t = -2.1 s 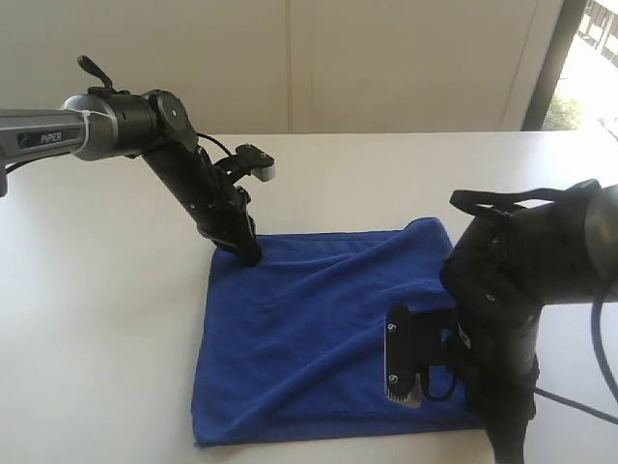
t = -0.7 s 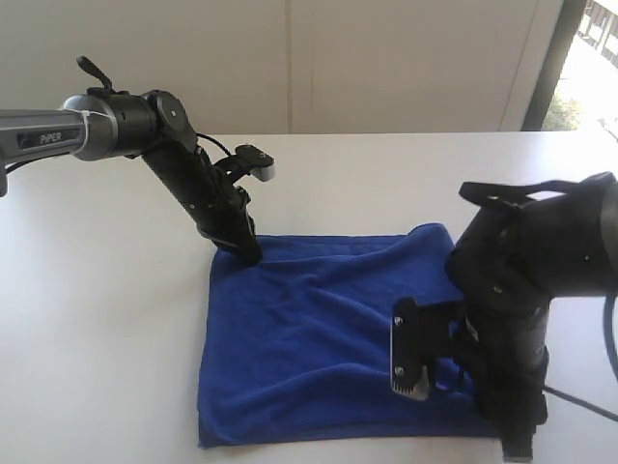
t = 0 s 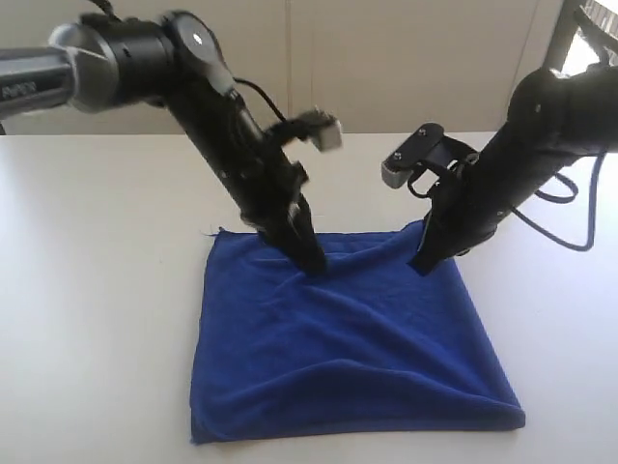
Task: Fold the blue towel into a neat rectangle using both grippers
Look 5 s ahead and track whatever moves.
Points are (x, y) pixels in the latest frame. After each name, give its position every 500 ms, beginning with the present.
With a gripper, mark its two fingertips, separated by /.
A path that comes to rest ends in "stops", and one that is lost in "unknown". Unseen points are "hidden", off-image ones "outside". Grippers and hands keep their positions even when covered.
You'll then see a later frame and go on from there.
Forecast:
robot's left gripper: (311, 250)/(312, 252) (361, 395)/(363, 398) (354, 421)/(356, 424) (365, 415)/(366, 418) (325, 280)/(327, 282) (281, 236)/(283, 238) (249, 201)/(251, 202) (331, 247)/(332, 248) (331, 246)/(333, 247) (328, 246)/(329, 247) (338, 219)/(339, 220)
robot's right gripper: (430, 254)/(430, 254) (380, 274)/(380, 274) (380, 267)/(380, 267) (377, 263)/(377, 263) (378, 212)/(378, 212) (381, 256)/(381, 256) (385, 263)/(385, 263) (404, 321)/(404, 321) (404, 330)/(404, 330) (419, 344)/(419, 344) (425, 319)/(425, 319)

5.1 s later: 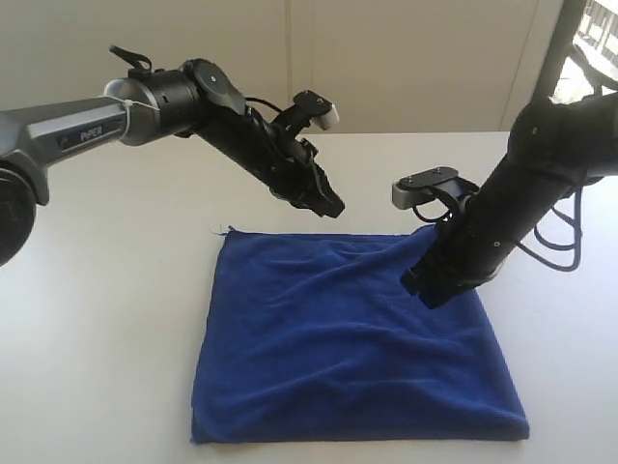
blue towel: (350, 341) (349, 341) (332, 337) (292, 328) (292, 328) (292, 328) (283, 311) (269, 294) (269, 294) (269, 294) (311, 279)
robot's left gripper: (341, 210)/(343, 211) (278, 232)/(280, 233) (137, 216)/(140, 217) (106, 278)/(109, 280) (170, 288)/(173, 288) (210, 310)/(213, 310) (201, 296)/(203, 297) (206, 251)/(208, 252) (248, 242)/(251, 243) (292, 295)/(295, 296) (289, 303)/(292, 304)
robot's right gripper: (425, 305)/(425, 305) (368, 330)/(368, 330) (256, 424)/(256, 424) (184, 332)/(185, 332) (362, 251)/(362, 251) (390, 254)/(390, 254) (388, 250)/(388, 250) (382, 235)/(383, 235) (337, 199)/(338, 199) (311, 219)/(311, 219) (348, 226)/(348, 226)

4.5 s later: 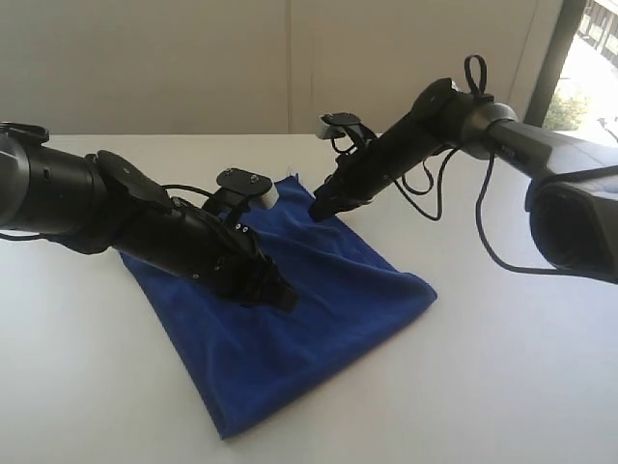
blue towel: (269, 294) (311, 279) (338, 273) (321, 286) (286, 304) stops
robot's left gripper: (292, 295)/(295, 296) (289, 303)/(292, 304) (276, 321)/(278, 323) (235, 343)/(237, 345) (188, 337)/(190, 339) (258, 318)/(260, 319) (261, 370)/(262, 371) stops
robot's right gripper: (311, 219)/(311, 219) (348, 226)/(348, 226) (413, 200)/(413, 200) (435, 142)/(435, 142) (433, 177)/(433, 177) (395, 258)/(406, 261) (381, 282)/(398, 288) (370, 295)/(389, 302) (370, 296)/(390, 304) (372, 300)/(391, 307) (374, 304)/(376, 304)

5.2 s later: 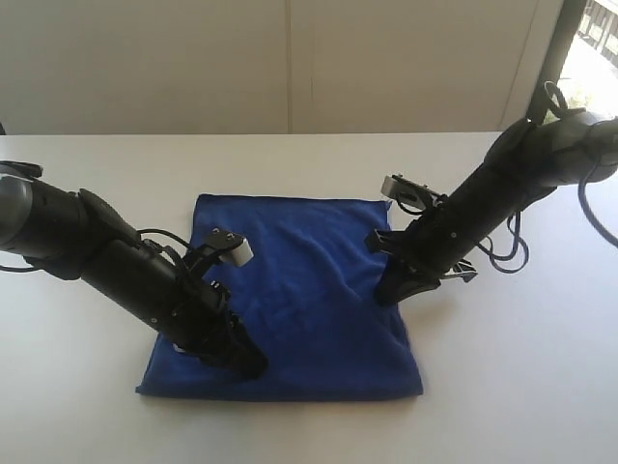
robot's left gripper: (262, 373)/(263, 374) (262, 373)/(263, 374) (262, 373)/(263, 374) (262, 373)/(263, 374) (262, 374)/(264, 375) (247, 250)/(249, 251) (235, 287)/(237, 289) (214, 293)/(216, 295) (224, 267)/(226, 269) (214, 289)/(216, 290) (190, 288)/(192, 289)
robot's right gripper: (377, 303)/(378, 303) (394, 299)/(396, 300) (366, 221)/(371, 222) (371, 233)/(375, 233) (378, 217)/(382, 217) (400, 200)/(400, 200) (365, 368)/(365, 368) (377, 393)/(377, 392) (377, 370)/(377, 370) (384, 275)/(384, 275) (381, 265)/(381, 265)

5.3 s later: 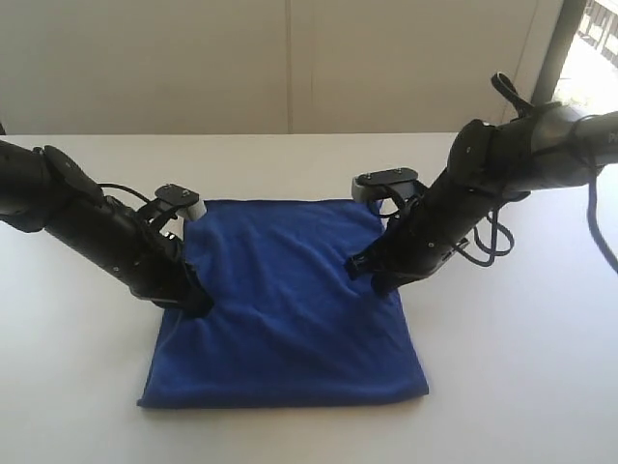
robot's left gripper: (210, 309)/(212, 310) (208, 269)/(210, 270) (193, 267)/(195, 266) (198, 289)/(199, 288) (190, 296)/(192, 295) (185, 300)/(187, 300) (183, 296)/(185, 296) (169, 206)/(171, 206) (119, 309)/(120, 312) (126, 351)/(125, 391) (164, 355)/(158, 413)
robot's right gripper: (374, 291)/(375, 291) (375, 255)/(375, 255) (355, 276)/(355, 276) (355, 274)/(356, 274) (358, 272)/(359, 272) (365, 284)/(365, 284) (366, 282)/(366, 282) (377, 227)/(377, 227) (432, 298)/(432, 298) (409, 366)/(405, 351) (410, 399)/(395, 340)

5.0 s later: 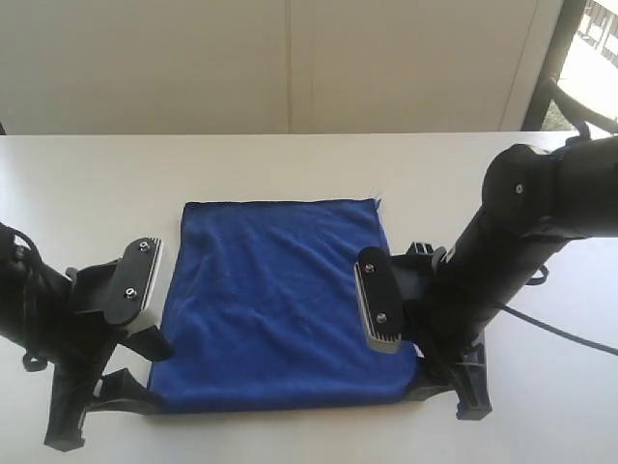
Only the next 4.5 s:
blue towel: (281, 311) (282, 313) (282, 315) (288, 320) (299, 331) (295, 318) (290, 305) (284, 295) (290, 284) (289, 282)
robot's left gripper: (164, 355)/(158, 413) (164, 367)/(159, 422) (164, 381)/(158, 432) (162, 403)/(161, 411) (162, 384)/(161, 393) (148, 397)/(147, 406) (150, 317)/(151, 325) (156, 276)/(158, 282) (185, 223)/(188, 229) (196, 228)/(198, 233)
robot's right gripper: (410, 399)/(395, 340) (408, 405)/(394, 347) (411, 422)/(398, 373) (409, 413)/(405, 398) (426, 434)/(425, 431) (430, 359)/(430, 356) (404, 289)/(404, 286) (407, 287)/(408, 284) (414, 268)/(415, 266) (398, 262)/(399, 260)

